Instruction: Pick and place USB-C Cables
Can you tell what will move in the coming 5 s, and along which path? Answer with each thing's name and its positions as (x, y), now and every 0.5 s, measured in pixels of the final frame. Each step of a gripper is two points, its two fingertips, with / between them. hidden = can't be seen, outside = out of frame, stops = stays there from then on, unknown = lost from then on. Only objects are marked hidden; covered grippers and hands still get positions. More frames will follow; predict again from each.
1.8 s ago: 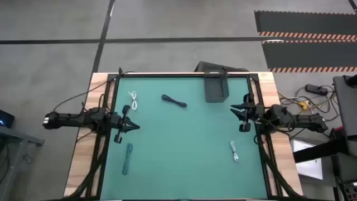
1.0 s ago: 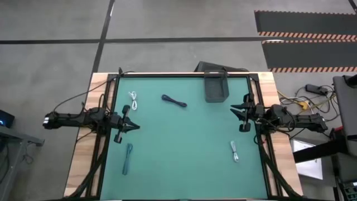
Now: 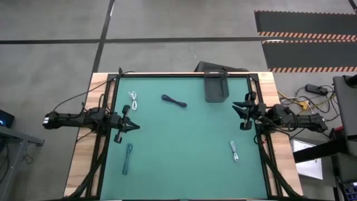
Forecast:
robot's left gripper: (139, 128)/(139, 128) (137, 125)/(137, 125) (123, 116)/(123, 116) (119, 112)/(119, 112) (122, 103)/(122, 103) (125, 103)/(125, 103) (126, 104)/(126, 104) (125, 103)/(125, 103) stops
robot's right gripper: (228, 107)/(229, 105) (228, 108)/(229, 106) (230, 106)/(230, 104) (231, 105)/(231, 103) (235, 102)/(235, 100) (231, 96)/(232, 95) (223, 93)/(224, 91) (214, 88)/(216, 87) (197, 86)/(198, 85) (185, 87)/(186, 85) (180, 94)/(180, 92)

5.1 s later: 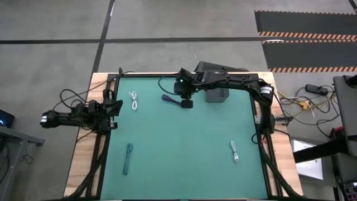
dark purple bundled cable: (174, 101) (174, 101) (174, 101) (174, 101) (174, 101) (174, 101) (174, 101) (174, 101) (175, 101) (174, 101) (174, 93)
robot's right gripper: (179, 94)/(179, 93) (175, 98)/(175, 96) (172, 100)/(172, 95) (168, 98)/(169, 93) (167, 98)/(168, 93) (169, 99)/(170, 94) (168, 99)/(170, 94) (171, 100)/(173, 96) (173, 100)/(173, 98) (173, 99)/(173, 99) (171, 92)/(171, 92)

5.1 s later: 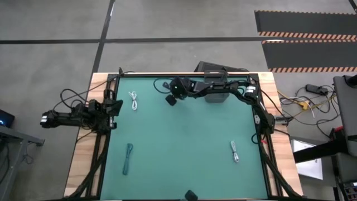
dark purple bundled cable: (174, 91) (182, 83) (189, 79) (197, 79) (205, 79) (211, 80) (214, 81) (217, 82) (218, 83) (218, 85) (217, 88)
robot's right gripper: (172, 90)/(172, 90) (185, 79)/(185, 79) (191, 74)/(191, 74) (204, 72)/(204, 72) (213, 74)/(213, 74) (213, 77)/(213, 77) (214, 77)/(214, 77) (213, 80)/(213, 80) (214, 80)/(214, 80) (214, 82)/(214, 82) (213, 83)/(213, 83)

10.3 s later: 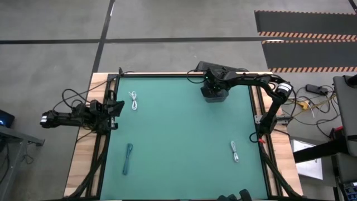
robot's left gripper: (125, 103)/(125, 103) (125, 103)/(125, 103) (125, 103)/(125, 103) (126, 103)/(126, 103) (134, 105)/(134, 105) (136, 101)/(136, 101) (141, 99)/(141, 99) (155, 105)/(155, 105) (169, 121)/(169, 121) (160, 139)/(160, 139) (138, 154)/(138, 154)
robot's right gripper: (212, 88)/(213, 88) (212, 86)/(214, 85) (210, 84)/(212, 83) (203, 93)/(204, 92) (206, 105)/(207, 103) (214, 105)/(214, 103) (221, 102)/(222, 100) (222, 102)/(222, 100) (223, 102)/(223, 100) stops

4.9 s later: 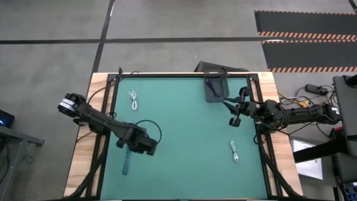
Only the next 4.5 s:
teal bundled cable: (127, 159) (127, 159) (127, 159) (127, 159) (127, 159) (127, 159) (128, 159) (132, 155) (148, 148) (168, 139)
robot's left gripper: (142, 153)/(142, 153) (133, 157)/(134, 157) (128, 155)/(133, 157) (127, 155)/(132, 157) (127, 155)/(133, 157) (129, 156)/(132, 157) (130, 156)/(130, 156) (135, 155)/(135, 155) (153, 142)/(153, 142) (171, 138)/(171, 138)
robot's right gripper: (223, 101)/(224, 99) (224, 98)/(224, 96) (224, 98)/(224, 96) (224, 98)/(224, 96) (223, 98)/(224, 97) (223, 98)/(224, 97) (223, 98)/(224, 97) (223, 98)/(224, 97) (221, 102)/(221, 101) (220, 109)/(220, 108)

